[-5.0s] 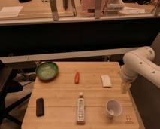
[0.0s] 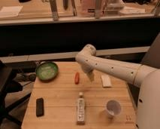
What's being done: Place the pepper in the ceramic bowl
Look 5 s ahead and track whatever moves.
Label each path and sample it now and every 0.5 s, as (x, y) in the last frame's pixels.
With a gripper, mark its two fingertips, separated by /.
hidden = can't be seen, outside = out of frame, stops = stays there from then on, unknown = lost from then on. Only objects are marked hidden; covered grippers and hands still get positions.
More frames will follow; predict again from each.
robot's right gripper: (93, 81)/(84, 68) (91, 80)/(82, 68) (89, 80)/(80, 68) (89, 79)/(80, 68) (89, 79)/(79, 69) (89, 80)/(80, 70) (89, 81)/(80, 70) (90, 82)/(80, 72) (91, 83)/(80, 73) (91, 84)/(80, 75) (91, 84)/(80, 76)

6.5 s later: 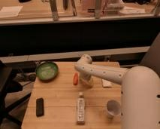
red pepper: (76, 79) (75, 79) (74, 78) (73, 78) (72, 77) (71, 77) (70, 76) (69, 76) (67, 75) (66, 75) (64, 74)
robot's right gripper: (93, 85)/(81, 78) (90, 82)/(77, 76) (85, 81)/(72, 76) (83, 82)/(70, 79) (79, 81)/(74, 80) (78, 80)/(76, 80) (76, 78)/(74, 77) (72, 76)/(71, 75) (70, 74)/(68, 74) (67, 72)/(66, 72) (65, 72)/(64, 71)

